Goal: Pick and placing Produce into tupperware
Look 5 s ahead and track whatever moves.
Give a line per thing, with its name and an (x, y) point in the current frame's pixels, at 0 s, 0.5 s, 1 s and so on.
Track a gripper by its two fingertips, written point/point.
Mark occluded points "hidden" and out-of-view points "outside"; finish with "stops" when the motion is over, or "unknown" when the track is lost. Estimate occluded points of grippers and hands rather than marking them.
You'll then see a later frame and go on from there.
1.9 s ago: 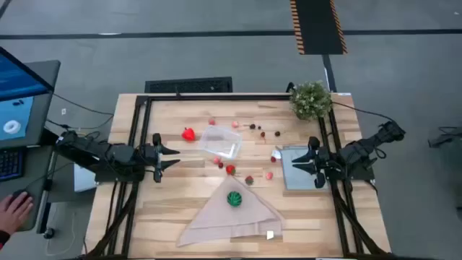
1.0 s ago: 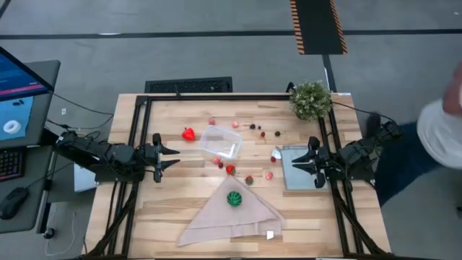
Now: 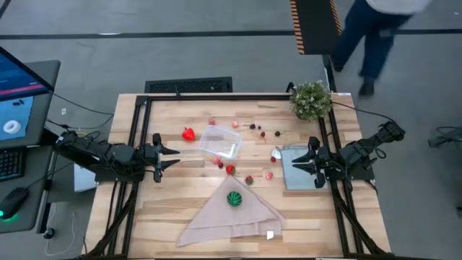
robot's left gripper: (181, 153)/(181, 160) (181, 153)/(181, 160) (181, 153)/(181, 160) (181, 153)/(181, 160) (181, 153)/(181, 160) (181, 153)/(181, 160) (181, 153)/(181, 160) (179, 147)/(180, 152) (178, 142)/(179, 147) stops
robot's right gripper: (293, 165)/(292, 161) (293, 165)/(292, 161) (293, 165)/(292, 161) (293, 165)/(292, 161) (293, 165)/(292, 161) (293, 165)/(292, 161) (293, 159)/(292, 156) (291, 159)/(290, 155) (283, 163)/(285, 157) (275, 163)/(278, 158) (274, 163)/(277, 159)

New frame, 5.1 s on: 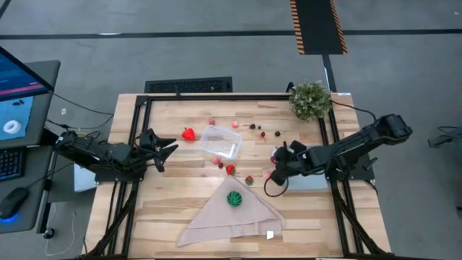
dark red cherry: (273, 159) (273, 159) (272, 159) (254, 151) (237, 143) (224, 138) (210, 141) stops
robot's left gripper: (177, 139)/(179, 145) (177, 140)/(179, 145) (177, 140)/(179, 145) (177, 140)/(179, 145) (177, 140)/(179, 145) (177, 140)/(179, 146) (177, 141)/(179, 146) (180, 148)/(180, 154) stops
robot's right gripper: (274, 163)/(277, 159) (275, 164)/(277, 160) (275, 160)/(275, 160) (264, 154)/(264, 154) (244, 141)/(245, 140) (226, 139)/(227, 136) (232, 142)/(235, 134) (245, 168)/(247, 159) (254, 181)/(256, 173) (266, 179)/(269, 172) (267, 179)/(272, 170)

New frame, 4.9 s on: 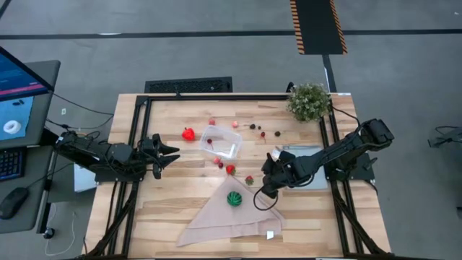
robot's right gripper: (266, 179)/(271, 170) (267, 180)/(272, 172) (266, 177)/(268, 173) (257, 165)/(259, 162) (237, 144)/(239, 140) (231, 142)/(233, 136) (228, 145)/(233, 133) (247, 169)/(252, 157) (250, 181)/(254, 169) (252, 181)/(257, 170) (249, 184)/(254, 173)

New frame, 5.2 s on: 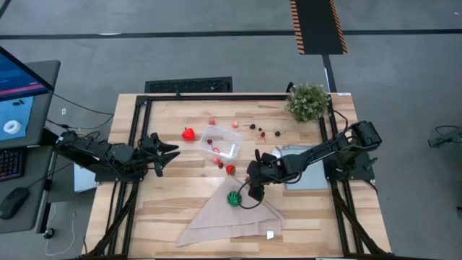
small dark strawberry: (249, 180) (248, 179) (248, 179) (245, 174) (234, 159) (233, 143) (232, 148) stops
robot's right gripper: (249, 185)/(253, 174) (252, 183)/(253, 179) (252, 182)/(252, 182) (247, 177)/(247, 177) (238, 159)/(238, 159) (234, 141)/(235, 140) (230, 142)/(231, 138) (236, 170)/(238, 159) (236, 174)/(239, 164) (238, 177)/(240, 167) (237, 176)/(239, 168)

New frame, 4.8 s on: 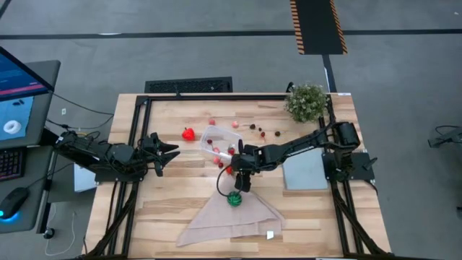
bright red strawberry: (230, 170) (231, 169) (231, 169) (233, 163) (238, 149) (236, 138) (226, 142) (219, 145) (221, 149) stops
robot's right gripper: (236, 177)/(239, 167) (239, 174)/(239, 174) (239, 173)/(239, 173) (241, 165)/(241, 165) (247, 154)/(247, 154) (244, 141)/(244, 141) (234, 138)/(235, 133) (246, 128)/(248, 121) (283, 112)/(288, 107) (295, 124)/(300, 121) (291, 134)/(297, 132)

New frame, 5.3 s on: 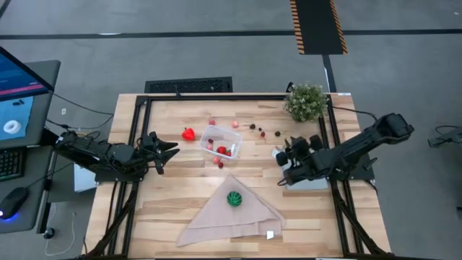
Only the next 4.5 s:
robot's right gripper: (285, 140)/(290, 137) (274, 148)/(278, 144) (275, 142)/(278, 139) (278, 138)/(281, 135) (277, 137)/(280, 134) (276, 139)/(280, 135) (273, 147)/(278, 139) (276, 143)/(281, 131) (272, 144)/(274, 132) (277, 141)/(277, 129)

